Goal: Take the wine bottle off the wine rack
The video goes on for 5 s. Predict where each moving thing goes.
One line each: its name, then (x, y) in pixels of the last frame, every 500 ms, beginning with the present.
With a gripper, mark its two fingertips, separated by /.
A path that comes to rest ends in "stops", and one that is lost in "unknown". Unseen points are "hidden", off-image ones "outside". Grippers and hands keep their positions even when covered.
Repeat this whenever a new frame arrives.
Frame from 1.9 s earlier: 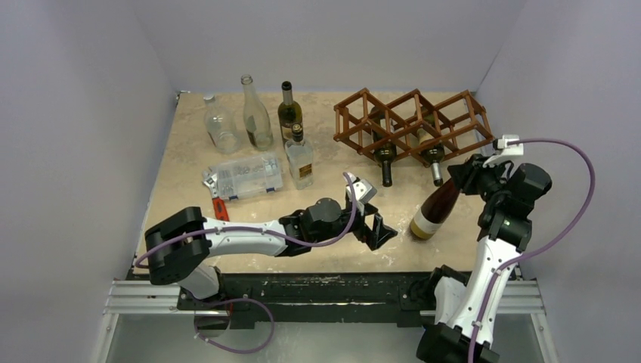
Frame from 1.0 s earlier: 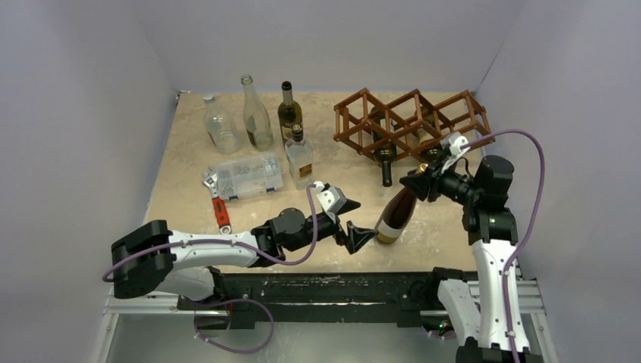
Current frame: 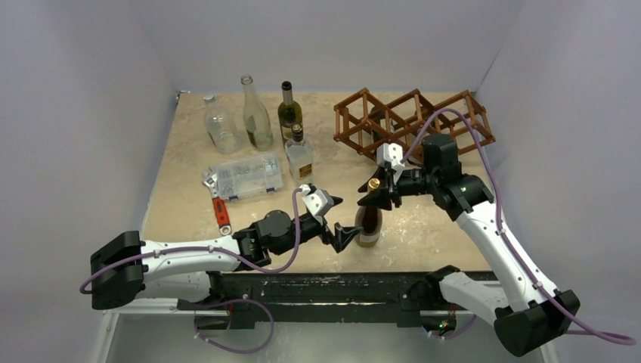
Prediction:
brown wine bottle with gold foil top: (370, 218) (374, 219) (374, 219) (374, 219) (374, 219) (366, 216) (325, 209) (285, 202) (258, 197) (249, 194) (247, 194)
robot's left gripper: (343, 200)/(362, 227) (351, 199)/(369, 228) (362, 195)/(377, 226) (375, 187)/(388, 217) (382, 189)/(395, 219) (386, 194)/(392, 207) (331, 187)/(341, 197) (268, 171)/(282, 175) (241, 166)/(255, 166) (230, 163)/(244, 162) (218, 162)/(248, 160)
robot's right gripper: (358, 201)/(358, 191) (370, 219)/(367, 179) (390, 211)/(396, 170) (394, 196)/(405, 160) (399, 181)/(416, 153) stops

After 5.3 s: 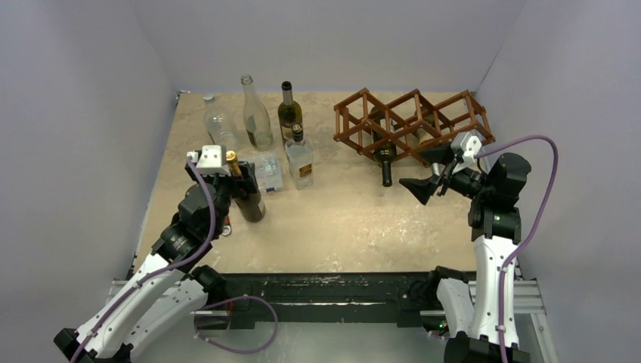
robot's left gripper: (219, 163)/(252, 163) (227, 166)/(259, 176) (264, 192)/(285, 209) (298, 215)/(314, 235) (306, 210)/(324, 228) (309, 210)/(327, 227) (309, 209)/(327, 226) (308, 209)/(326, 225) (308, 209)/(326, 226) (302, 211)/(321, 227) (282, 203)/(304, 221)
robot's right gripper: (401, 178)/(420, 152) (401, 179)/(420, 152) (402, 185)/(420, 161) (415, 171)/(440, 156) (427, 159)/(454, 153) (427, 159)/(447, 156) (429, 162)/(447, 160) (427, 165)/(443, 163) (427, 168)/(440, 166) stops

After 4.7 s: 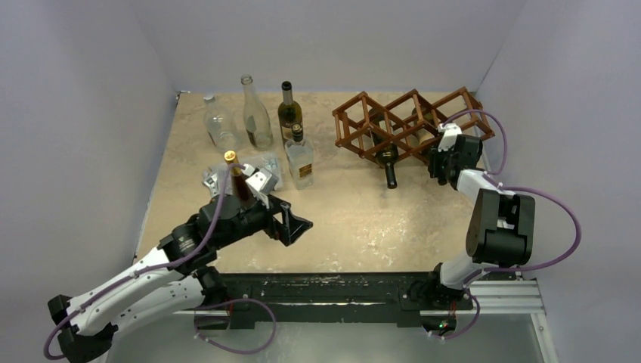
olive green wine bottle with silver neck: (427, 137) (428, 143) (430, 150) (431, 158) (431, 163) (432, 168) (432, 176) (430, 184) (423, 191) (412, 202) (404, 215)
robot's left gripper: (291, 205)/(312, 222) (292, 210)/(312, 227) (302, 212)/(320, 230) (302, 211)/(319, 230) (303, 212)/(320, 231) (302, 213)/(320, 231) (303, 213)/(320, 231) (304, 213)/(322, 231) (307, 216)/(323, 236) (317, 220)/(330, 245) (335, 224)/(345, 252)
robot's right gripper: (429, 168)/(438, 167) (431, 172)/(440, 171) (432, 180)/(440, 180) (430, 187)/(439, 188) (433, 192)/(442, 192) (438, 198)/(448, 197) (443, 207)/(452, 204) (447, 217)/(457, 214) (448, 227)/(457, 222) (447, 230)/(453, 222) (447, 230)/(449, 219)

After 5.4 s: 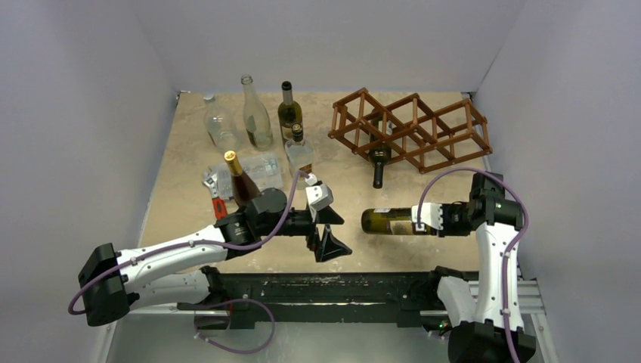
olive green wine bottle with silver neck: (399, 222) (388, 230) (376, 242) (371, 245) (371, 245) (369, 245) (364, 242) (356, 239) (352, 236) (353, 227) (358, 222)
robot's left gripper: (344, 222)/(351, 250) (353, 223)/(361, 252) (372, 206)/(380, 236) (374, 223)/(385, 246) (377, 238)/(386, 258) (376, 243)/(384, 257) (367, 241)/(376, 255) (356, 233)/(368, 251) (346, 224)/(361, 244) (346, 213)/(363, 233) (350, 209)/(368, 229)
robot's right gripper: (444, 227)/(443, 216) (431, 225)/(429, 215) (415, 235)/(411, 225) (411, 235)/(407, 225) (410, 234)/(407, 224) (409, 235)/(406, 225) (405, 245)/(396, 213) (393, 225)/(396, 187) (392, 196)/(402, 170) (395, 186)/(404, 175) (394, 185)/(400, 179)

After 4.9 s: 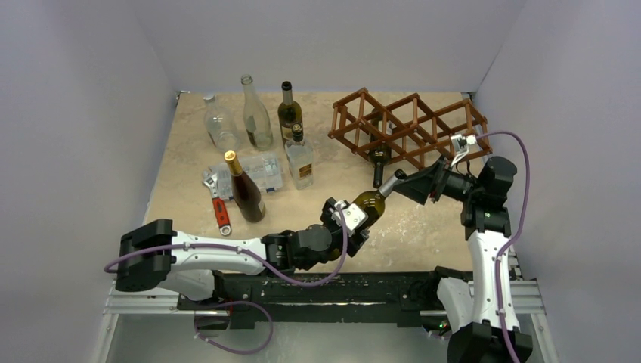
olive green wine bottle with silver neck: (358, 222) (364, 224) (367, 223) (372, 222) (378, 221) (393, 216) (416, 204) (435, 188) (447, 173) stops
robot's left gripper: (349, 209)/(368, 228) (357, 211)/(375, 231) (360, 211)/(378, 231) (362, 211)/(380, 231) (368, 215)/(387, 237) (366, 216)/(384, 239) (356, 222)/(374, 245) (352, 224)/(370, 246) stops
robot's right gripper: (394, 185)/(400, 179) (394, 184)/(398, 179) (393, 184)/(396, 179) (394, 182)/(396, 179) (396, 178)/(399, 174) (405, 174)/(411, 170) (423, 166)/(432, 162) (440, 150)/(450, 147) (454, 136)/(464, 133) (458, 135)/(468, 134) (450, 135)/(476, 130)

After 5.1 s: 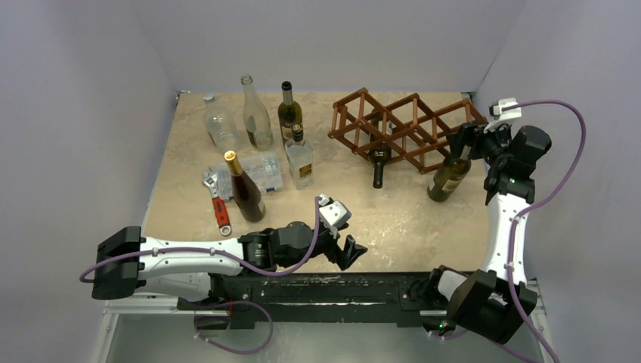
robot's left gripper: (349, 225)/(366, 247) (348, 225)/(366, 247) (350, 216)/(372, 238) (347, 210)/(371, 231) (346, 197)/(371, 213) (355, 176)/(382, 190) (361, 168)/(386, 181) (363, 165)/(388, 176) (365, 164)/(389, 172) stops
robot's right gripper: (449, 135)/(477, 130) (448, 128)/(481, 119) (428, 151)/(456, 132) (412, 184)/(434, 158) (407, 195)/(428, 167) (409, 189)/(432, 164) (411, 185)/(437, 162) stops

